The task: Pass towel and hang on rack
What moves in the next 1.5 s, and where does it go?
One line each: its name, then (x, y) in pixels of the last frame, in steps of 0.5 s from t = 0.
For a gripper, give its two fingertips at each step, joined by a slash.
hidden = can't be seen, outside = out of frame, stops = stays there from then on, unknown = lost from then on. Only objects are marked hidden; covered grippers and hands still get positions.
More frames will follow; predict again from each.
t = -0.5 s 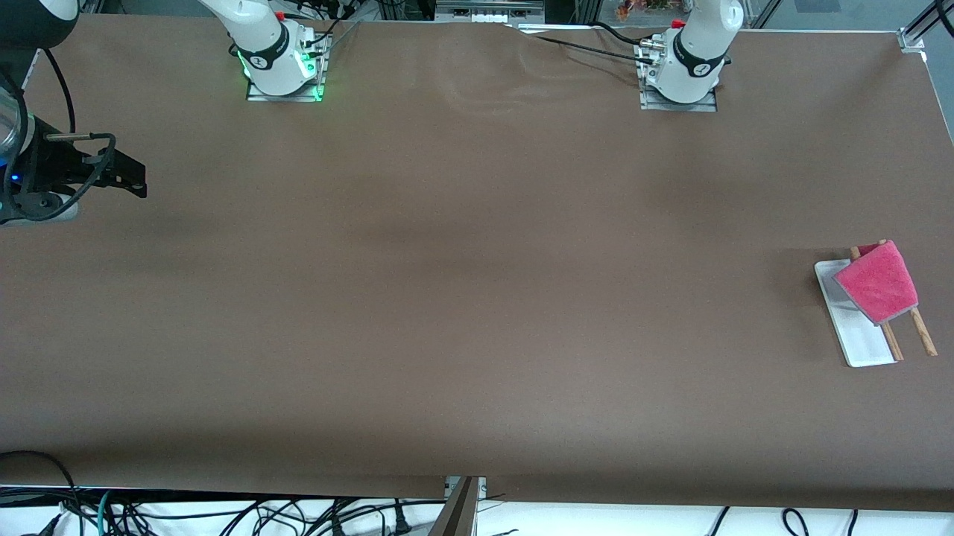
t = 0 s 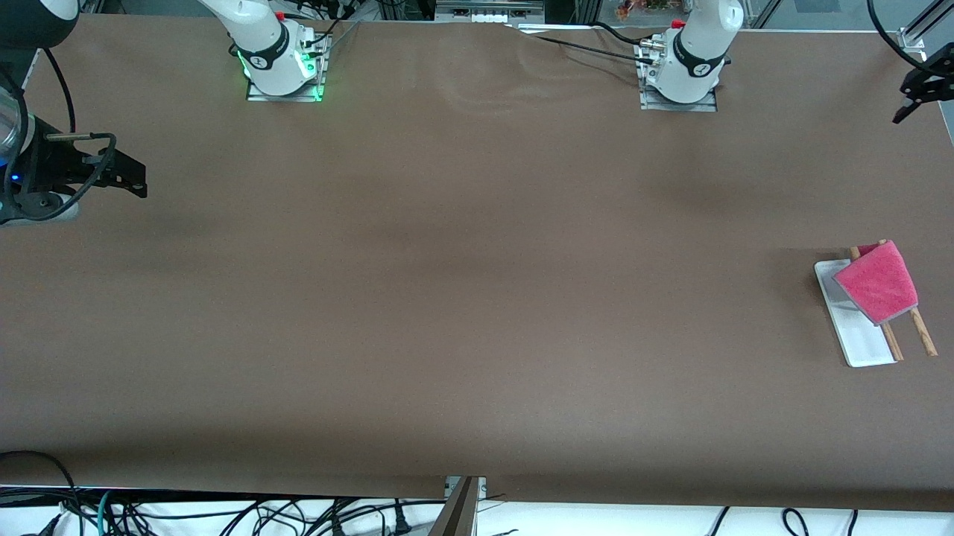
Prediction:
robot's left gripper: (901, 122)/outside (857, 125)/(919, 141) (809, 129)/(869, 127) (805, 164)/(863, 163)

